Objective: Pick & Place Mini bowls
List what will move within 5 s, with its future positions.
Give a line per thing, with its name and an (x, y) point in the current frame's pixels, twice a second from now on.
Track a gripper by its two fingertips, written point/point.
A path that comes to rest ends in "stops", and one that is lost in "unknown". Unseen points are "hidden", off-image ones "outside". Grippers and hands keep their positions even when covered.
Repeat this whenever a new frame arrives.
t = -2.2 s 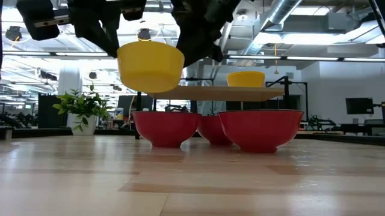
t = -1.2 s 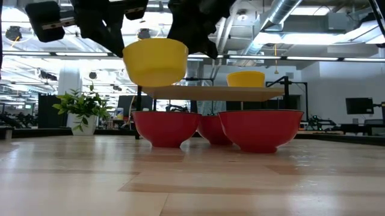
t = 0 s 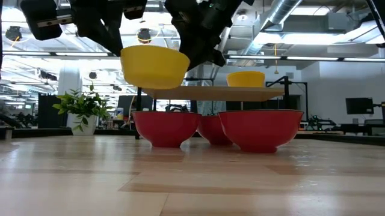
yellow bowl: (155, 67) (159, 65) (163, 61) (180, 40) (212, 10) (233, 14) (247, 37) (245, 63) (245, 72) (245, 75) (246, 76)
robot's left gripper: (121, 55)/(120, 55) (131, 49)/(128, 50) (136, 48)/(122, 52) (128, 18)/(117, 17) (122, 1)/outside outside (153, 4)/outside (160, 16)/(161, 10) stops
robot's right gripper: (176, 72)/(178, 73) (177, 72)/(177, 72) (179, 71)/(179, 71) (190, 51)/(190, 51) (218, 16)/(218, 16) (250, 6)/(250, 6) (254, 39)/(254, 39) (248, 67)/(248, 67) (249, 71)/(249, 72) (248, 71)/(249, 72) (250, 72)/(251, 74)

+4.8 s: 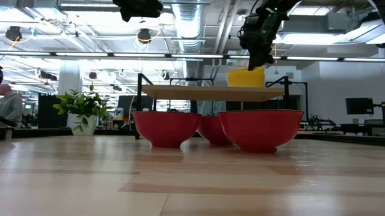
robot's left gripper: (160, 16)/(161, 9) (158, 26)/(159, 20) stops
robot's right gripper: (249, 72)/(250, 73) (250, 71)/(252, 74) (255, 62)/(257, 64) (243, 56)/(247, 56) (242, 71)/(246, 70) (248, 75)/(252, 74) (258, 81)/(262, 80) (252, 72)/(257, 72) (241, 77)/(246, 76) (242, 79)/(247, 78) (241, 82)/(246, 81)

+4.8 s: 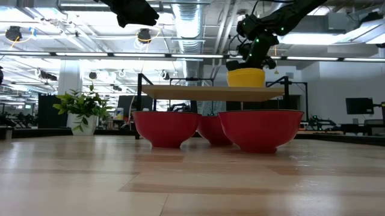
red bowl: (167, 128) (167, 128) (167, 128) (167, 128) (167, 128) (167, 128) (167, 128) (167, 128) (165, 128) (160, 121) (156, 93)
robot's left gripper: (157, 24)/(158, 19) (157, 24)/(158, 19) (157, 22)/(158, 16) (158, 13)/(155, 5) (152, 4)/outside (134, 67)/(121, 64) (133, 98)/(114, 104) (143, 115)/(126, 123) (146, 123)/(132, 130) (134, 126)/(132, 126) (126, 94)/(126, 94)
robot's right gripper: (242, 82)/(246, 81) (240, 70)/(245, 69) (233, 26)/(237, 27) outside outside outside/(256, 2) outside/(259, 11) outside/(262, 7) stops

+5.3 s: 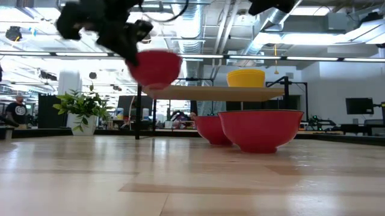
red bowl: (154, 69) (169, 49) (175, 77) (182, 63) (179, 68) (178, 74) (177, 76) (177, 77) stops
robot's left gripper: (137, 66)/(137, 66) (161, 46)/(161, 47) (166, 73)/(166, 74) (176, 62)/(176, 62) (174, 64)/(174, 64) (172, 70)/(172, 70) (169, 74)/(169, 74) (170, 74)/(169, 74) (170, 74)/(168, 74) (170, 74)/(168, 75) (168, 69)/(166, 70)
robot's right gripper: (251, 4)/(250, 14) (235, 24)/(236, 30) (230, 33)/(231, 39) stops

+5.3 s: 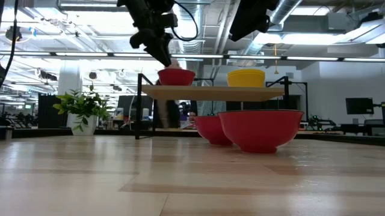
red bowl: (260, 130) (260, 130) (260, 130) (260, 130) (260, 130) (260, 130) (261, 130) (262, 131) (231, 90) (195, 41) (182, 19)
robot's left gripper: (168, 65)/(167, 65) (169, 53)/(168, 52) (141, 26)/(139, 22) (129, 12)/(126, 7) (127, 7)/(123, 2) (127, 7)/(123, 2) (127, 7)/(123, 2) (127, 7)/(123, 2) (126, 8)/(123, 3) (125, 9)/(121, 4) outside
robot's right gripper: (232, 34)/(233, 40) (258, 35)/(257, 42) (290, 88)/(298, 92) (268, 97)/(276, 100) (269, 114)/(275, 116) (275, 120)/(279, 122) (278, 120)/(280, 121) (276, 117)/(276, 117) (243, 75)/(243, 75) (212, 36)/(212, 36) (203, 25)/(204, 25)

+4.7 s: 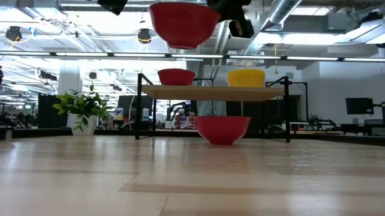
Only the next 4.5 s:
red bowl: (184, 25) (181, 15) (179, 19) (184, 73) (188, 128) stops
red bowl: (222, 130) (222, 130) (222, 130) (228, 126) (235, 123) (238, 123) (242, 124) (248, 126) (248, 127) (254, 130)
robot's left gripper: (125, 5)/(120, 2) outside (156, 4)/(151, 9) (153, 6)/(148, 11) (150, 9)/(144, 13) (134, 42)/(127, 46) (134, 45)/(128, 48) (136, 40)/(129, 43) (149, 80)/(141, 83) (152, 110)/(145, 113)
robot's right gripper: (204, 25)/(204, 25) (201, 20)/(201, 20) (199, 19)/(199, 19) (199, 19)/(199, 19) (200, 60)/(200, 60) (202, 81)/(202, 81) (201, 81)/(201, 81) (205, 81)/(205, 81) (225, 82)/(225, 82) (254, 78)/(254, 78)

